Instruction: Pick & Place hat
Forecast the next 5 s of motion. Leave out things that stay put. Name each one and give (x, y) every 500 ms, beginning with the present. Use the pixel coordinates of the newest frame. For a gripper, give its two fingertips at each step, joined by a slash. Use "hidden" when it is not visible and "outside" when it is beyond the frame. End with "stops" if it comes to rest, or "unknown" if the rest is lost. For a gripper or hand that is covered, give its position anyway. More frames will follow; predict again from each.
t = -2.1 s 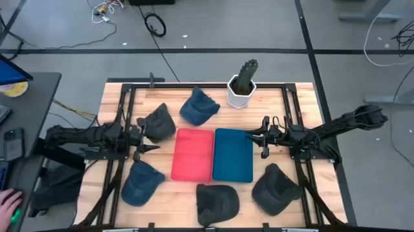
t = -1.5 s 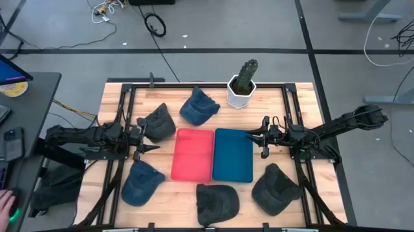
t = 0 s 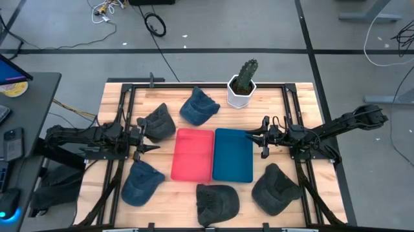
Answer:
robot's right gripper: (246, 135)/(246, 132) (246, 135)/(246, 132) (246, 135)/(246, 132) (246, 134)/(247, 131) (264, 121)/(264, 117) (270, 115)/(270, 111) (314, 116)/(313, 110) (296, 92)/(295, 87) (327, 118)/(321, 113) (291, 149)/(286, 144) (280, 169)/(279, 165)

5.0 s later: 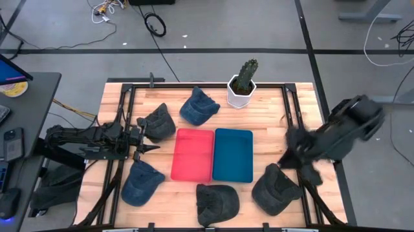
dark gray cap: (276, 190) (275, 190) (275, 190) (275, 190) (275, 191) (276, 190) (266, 179) (241, 157) (232, 154) (231, 157) (231, 159)
robot's right gripper: (280, 169)/(279, 165) (284, 188)/(284, 184) (280, 193)/(281, 188) (274, 196)/(277, 186) (272, 197)/(274, 189) (278, 195)/(278, 195) (271, 184)/(271, 184) (247, 161)/(247, 161) (239, 158)/(239, 158) (237, 160)/(237, 160) (238, 163)/(236, 157)

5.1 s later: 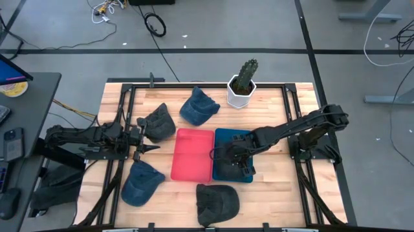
dark gray cap: (217, 204) (217, 204) (217, 204) (217, 204) (217, 204) (217, 204) (217, 204) (217, 203) (217, 184) (217, 165) (227, 155)
robot's right gripper: (238, 163)/(235, 156) (226, 169)/(222, 161) (226, 190)/(220, 182) (223, 195)/(216, 189) (225, 203)/(217, 198) (225, 208)/(217, 204) (223, 208)/(217, 204) (221, 206)/(221, 205) (220, 206)/(220, 206) (218, 169)/(218, 169) (227, 149)/(227, 149)

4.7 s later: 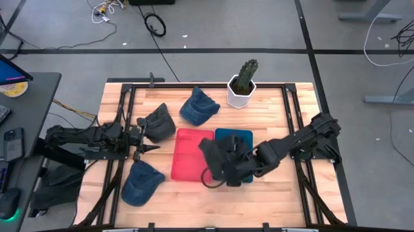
dark gray cap: (220, 158) (231, 153) stops
robot's right gripper: (223, 157)/(223, 157) (232, 151)/(232, 150) (230, 153)/(230, 153) (233, 153)/(233, 153) (231, 155)/(232, 152) (232, 153)/(234, 146) (236, 149)/(236, 143) (243, 139)/(242, 131) (246, 139)/(245, 131) (265, 127)/(265, 119) (292, 129)/(291, 120)

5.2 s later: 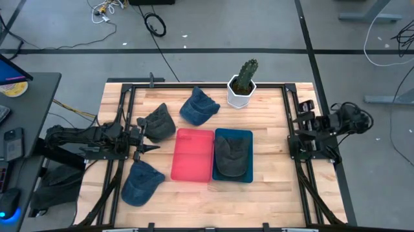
robot's left gripper: (161, 140)/(160, 147) (161, 140)/(160, 147) (161, 140)/(160, 147) (161, 140)/(160, 147) (161, 140)/(160, 147) (161, 140)/(160, 147) (161, 138)/(159, 145) (141, 141)/(134, 148) (126, 164)/(117, 172) (170, 149)/(169, 158) (171, 133)/(175, 140)
robot's right gripper: (292, 131)/(291, 122) (276, 127)/(277, 119) (274, 121)/(275, 114) (269, 123)/(270, 116) (261, 135)/(262, 128) stops

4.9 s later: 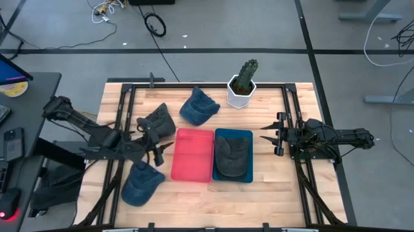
dark gray cap: (158, 124) (158, 124) (158, 124) (158, 124) (158, 121) (175, 107) (208, 129) (231, 143) (234, 150) stops
robot's left gripper: (172, 135)/(174, 142) (165, 123)/(170, 128) (156, 121)/(161, 125) (155, 125)/(160, 128) (159, 123)/(160, 123) (173, 110)/(173, 110) (203, 133)/(203, 133) (225, 145)/(225, 145) (228, 155)/(228, 155) (227, 158)/(228, 159) (226, 156)/(227, 165)

